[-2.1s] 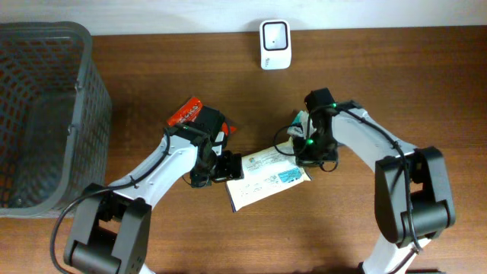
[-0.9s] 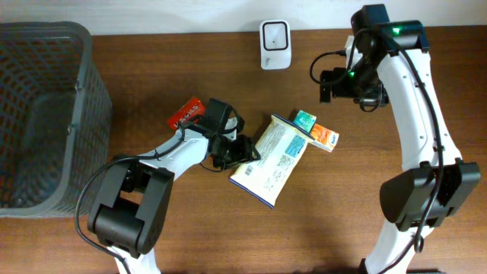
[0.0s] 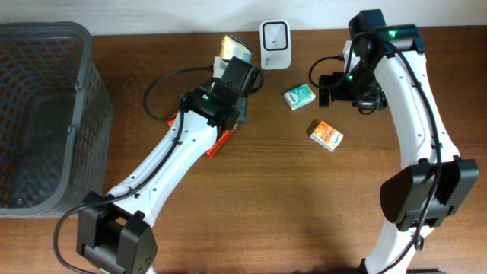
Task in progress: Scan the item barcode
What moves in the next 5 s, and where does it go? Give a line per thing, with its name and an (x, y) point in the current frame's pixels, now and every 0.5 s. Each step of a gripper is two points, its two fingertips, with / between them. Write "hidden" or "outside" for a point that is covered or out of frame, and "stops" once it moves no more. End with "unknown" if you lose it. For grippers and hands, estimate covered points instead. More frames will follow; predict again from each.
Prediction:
pale yellow snack bag: (234, 76) (243, 94) (252, 112) (261, 114) (270, 111) (279, 115) (284, 137) (287, 116) (293, 49) (325, 39) (358, 29)
robot's left gripper: (221, 102)/(221, 102) (227, 108)/(229, 109) (213, 96)/(245, 97) (143, 108)/(182, 97) (143, 110)/(182, 100) (143, 110)/(182, 100) (143, 108)/(183, 98) (144, 108)/(183, 98) (144, 110)/(183, 99) (149, 112)/(187, 102) (150, 112)/(188, 102)
robot's right gripper: (321, 105)/(359, 108) (331, 102)/(368, 108) (326, 88)/(357, 102) (246, 107)/(270, 121) (252, 118)/(257, 122) (284, 99)/(284, 99) (275, 131)/(310, 131) (275, 142)/(283, 144) (279, 61)/(279, 61) (269, 32)/(270, 32) (374, 25)/(374, 25)

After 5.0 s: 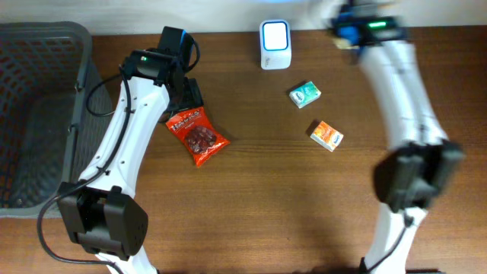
pale yellow snack bag: (358, 29) (484, 139) (485, 137) (485, 137) (485, 137) hidden (485, 137) stops
red candy bag: (197, 136) (197, 136) (197, 136) (197, 136) (197, 136) (203, 137) (242, 135) (257, 134) (257, 134) (259, 135) hidden
robot's left gripper: (150, 112)/(188, 102) (155, 112)/(193, 101) (165, 112)/(203, 103) (168, 115)/(205, 107) (175, 125)/(209, 118) (192, 145)/(220, 140) (237, 124)/(269, 126) (179, 104)/(207, 97) (234, 132)/(260, 125) (243, 129)/(243, 129) (187, 84)/(187, 84)
robot's right gripper: (374, 25)/(374, 25) outside (453, 25)/(468, 58) (316, 68)/(335, 81) (306, 86)/(334, 104) (362, 87)/(394, 110) (332, 93)/(369, 108) (262, 131)/(285, 124) (288, 120)/(315, 115) (290, 119)/(317, 115) (294, 118)/(320, 114)

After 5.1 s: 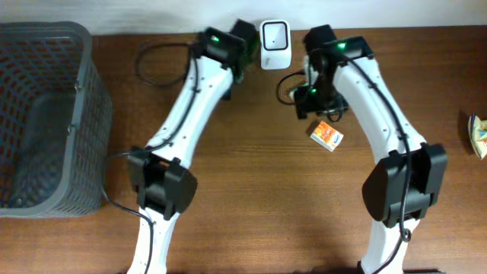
red candy bag: hidden hidden hidden (236, 137) (249, 133) (261, 128) (264, 127) (272, 131) (241, 105) (229, 101) (243, 133)
robot's left gripper: (193, 90)/(193, 90) (264, 138)/(284, 141) (151, 89)/(187, 79) (138, 104)/(174, 95) (150, 109)/(186, 99) (175, 113)/(210, 108) (223, 129)/(249, 124) (262, 142)/(268, 141) (210, 98)/(210, 98) (220, 126)/(220, 126) (229, 101)/(266, 110)
robot's right gripper: (300, 118)/(324, 114) (369, 81)/(401, 89) (281, 98)/(281, 98) (234, 147)/(234, 147) (278, 125)/(278, 125) (286, 135)/(288, 135) (348, 94)/(381, 110) (349, 99)/(382, 114) (349, 100)/(382, 115) (349, 100)/(382, 115) (332, 99)/(362, 113)

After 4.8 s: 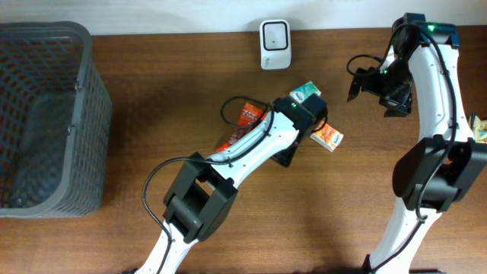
red candy bag: (242, 132) (245, 135) (249, 137) (251, 137) (266, 100) (274, 19) (388, 78) (483, 131) (484, 169) (483, 179) (482, 180)
robot's left gripper: (251, 142)/(276, 157) (149, 87)/(188, 80) (131, 104)/(168, 95) (131, 104)/(168, 95) (132, 104)/(169, 94) (134, 100)/(171, 91) (136, 100)/(172, 90) (168, 107)/(203, 94) (211, 102)/(244, 96) (245, 93)/(275, 96) (184, 106)/(219, 103)
robot's right gripper: (349, 100)/(382, 115) (256, 108)/(285, 118) (240, 133)/(263, 141) (245, 137)/(260, 143) (271, 98)/(271, 98) (280, 14)/(280, 14) (326, 20)/(327, 20) outside outside (380, 78)/(403, 104) (313, 89)/(326, 102)

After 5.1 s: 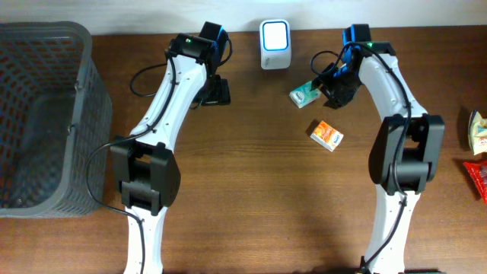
teal tissue pack: (305, 94) (304, 95) (300, 95) (280, 105) (275, 105) (286, 92) hidden hidden hidden (473, 117) hidden
robot's left gripper: (182, 106)/(218, 103) (182, 106)/(218, 103) (173, 105)/(209, 101) (158, 107)/(194, 100) stops
robot's right gripper: (311, 91)/(323, 104) (304, 94)/(311, 102) (309, 105)/(309, 106) (281, 108)/(281, 108) (274, 113)/(274, 113) (286, 89)/(286, 89) (321, 67)/(321, 67) (294, 19)/(294, 19) (324, 34)/(324, 34) outside (454, 98)/(478, 130)

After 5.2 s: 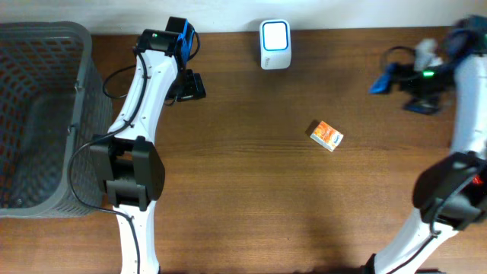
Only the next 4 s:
orange tissue pack: (326, 135) (326, 135) (327, 137) (327, 139) (328, 142) (340, 138) (342, 137) (335, 127) (327, 118)
robot's right gripper: (370, 92)/(400, 107) (300, 101)/(327, 124) (333, 128)/(333, 158) (329, 129)/(325, 158) (329, 145)/(327, 159) (344, 103)/(366, 115) (360, 128)/(385, 152) (338, 126)/(352, 143) (332, 119)/(342, 126)

